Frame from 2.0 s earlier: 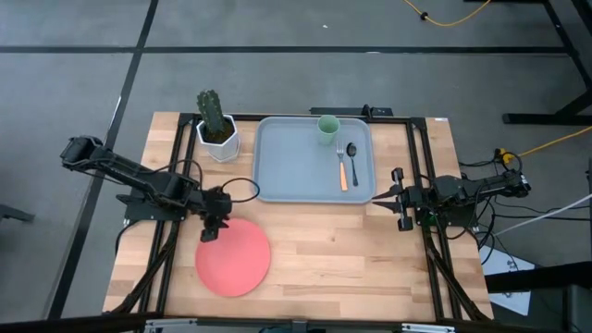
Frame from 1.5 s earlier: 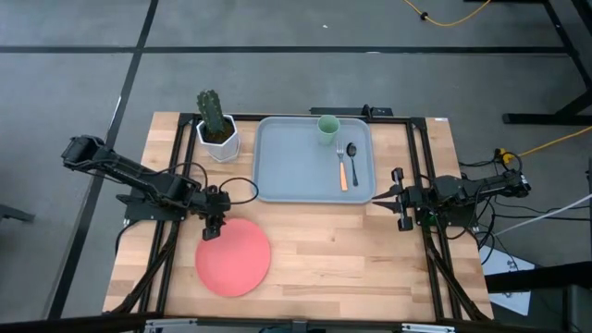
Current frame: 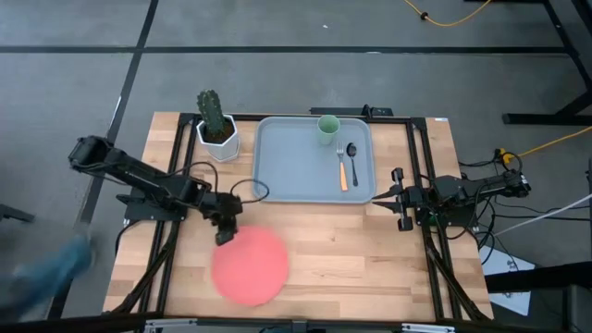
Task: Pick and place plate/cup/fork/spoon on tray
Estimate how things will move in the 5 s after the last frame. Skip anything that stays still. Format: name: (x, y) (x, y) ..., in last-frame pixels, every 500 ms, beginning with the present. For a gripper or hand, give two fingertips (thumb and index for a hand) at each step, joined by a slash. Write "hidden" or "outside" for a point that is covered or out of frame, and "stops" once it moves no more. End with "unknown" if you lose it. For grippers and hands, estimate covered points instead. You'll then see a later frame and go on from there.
pink plate: (250, 265) (290, 214) (295, 166) stops
passerby's hand: outside (94, 179)/(96, 187) (143, 27)/(142, 42) outside outside outside outside outside outside outside outside
robot's left gripper: (236, 232)/(236, 232) (263, 195)/(263, 195) (264, 161)/(264, 161) (265, 159)/(266, 159) (264, 157)/(266, 157) (268, 171)/(271, 171) (264, 200)/(264, 201) (246, 193)/(246, 196) (251, 183)/(251, 186) stops

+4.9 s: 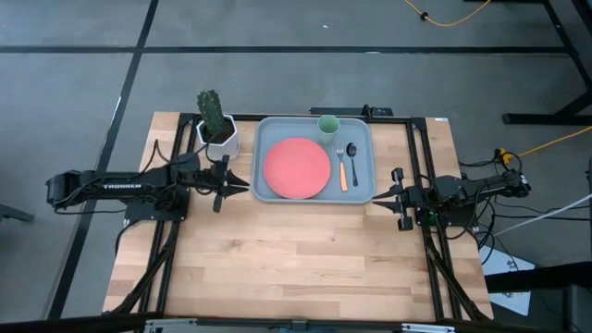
robot's left gripper: (250, 185)/(249, 189) (244, 179)/(244, 183) (243, 177)/(243, 180) (240, 180)/(240, 183) (238, 180)/(238, 184) (238, 182)/(238, 186) (239, 186)/(238, 190) stops
robot's right gripper: (373, 202)/(372, 199) (377, 193)/(377, 189) (379, 181)/(380, 178) (384, 179)/(385, 176) (378, 193)/(378, 189) (373, 200)/(373, 196) (375, 210)/(374, 206) stops

